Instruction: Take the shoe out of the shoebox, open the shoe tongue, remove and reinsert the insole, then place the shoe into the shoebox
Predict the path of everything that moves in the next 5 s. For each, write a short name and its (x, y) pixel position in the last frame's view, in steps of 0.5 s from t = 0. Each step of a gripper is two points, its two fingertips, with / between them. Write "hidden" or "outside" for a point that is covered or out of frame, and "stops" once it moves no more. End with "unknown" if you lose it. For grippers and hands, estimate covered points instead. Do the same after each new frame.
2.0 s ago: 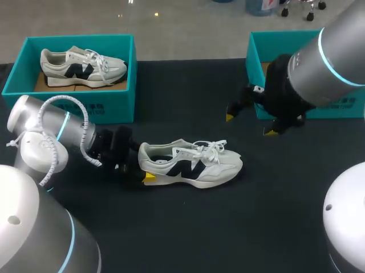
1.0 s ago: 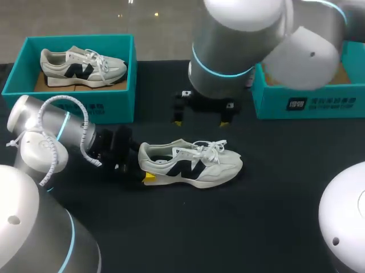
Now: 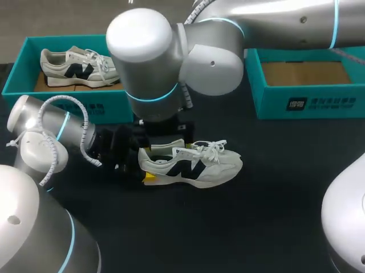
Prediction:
right gripper: (148, 152)/(189, 149) (155, 154)/(194, 150) (163, 156)/(200, 152) (170, 157)/(204, 151) (179, 153)/(203, 149) (193, 145)/(201, 144) (214, 140)/(219, 141) (225, 150)/(228, 150) (217, 144)/(235, 149) (204, 133)/(241, 143) (186, 134)/(224, 131)

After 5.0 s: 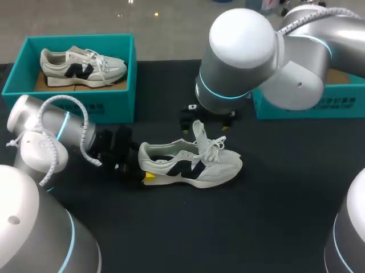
right gripper: (186, 134)/(224, 131) (181, 137)/(212, 125) (180, 142)/(198, 125) (181, 147)/(193, 128) (179, 144)/(190, 125) (179, 143)/(188, 126) (174, 151)/(182, 135) (179, 154)/(184, 139) (177, 160)/(182, 146) (175, 167)/(180, 152) (175, 168)/(179, 155)

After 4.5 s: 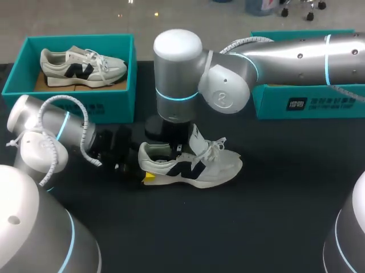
black insole: (190, 169) (190, 170) (190, 170) (190, 170) (189, 167) (187, 162) (183, 158) (172, 155) (171, 155) (171, 155) (160, 141)
right gripper: (175, 167)/(180, 152) (175, 168)/(179, 155) (175, 170)/(179, 159) (177, 166)/(180, 159) (179, 160)/(181, 157) (180, 154)/(181, 151) (178, 149)/(178, 146) (165, 148)/(163, 143) (164, 150)/(162, 144) (165, 151)/(164, 145) (158, 136)/(157, 130)

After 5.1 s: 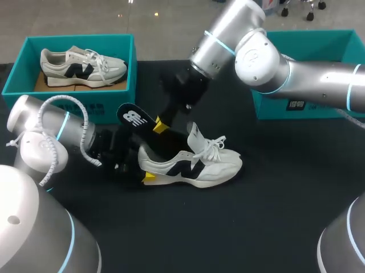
black insole: (158, 138) (160, 121) (165, 103) (182, 85) (199, 66) (218, 70) (236, 76) (249, 80) (255, 81) (263, 79) (261, 78)
right gripper: (156, 132)/(156, 126) (158, 116)/(158, 110) (162, 98)/(163, 94) (180, 78)/(180, 74) (197, 58)/(197, 55) (217, 62)/(217, 58) (235, 67)/(235, 64) (248, 72)/(248, 68) (255, 72)/(255, 69) (262, 70)/(262, 66) (261, 69)/(261, 66)

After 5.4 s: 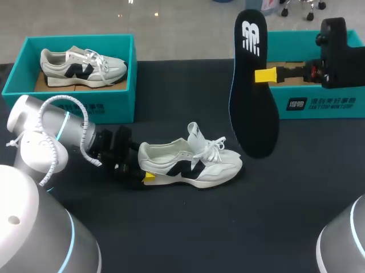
left gripper: (155, 178)/(155, 155) (154, 179)/(155, 154) (154, 179)/(155, 154) (152, 178)/(154, 152) (149, 176)/(152, 150) (147, 174)/(150, 148) (146, 174)/(150, 147) (146, 167)/(152, 143) (147, 166)/(152, 142) (149, 165)/(152, 141) (150, 163)/(154, 138)

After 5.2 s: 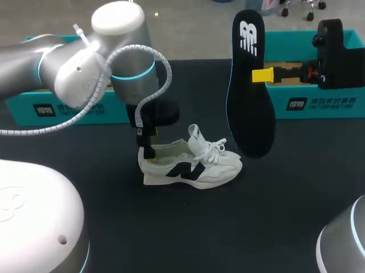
white sneaker: (190, 165) (190, 165) (190, 165) (190, 165) (190, 164) (190, 162) (187, 154) (184, 146) (178, 147) stops
left gripper: (151, 162)/(155, 137) (162, 157)/(166, 133) (172, 155)/(176, 133) (177, 154)/(181, 141) (179, 150)/(180, 146) (179, 147)/(180, 144) (179, 135)/(181, 132) (179, 122)/(181, 120) (180, 125)/(183, 123) (180, 129)/(182, 129) (184, 129)/(186, 129)

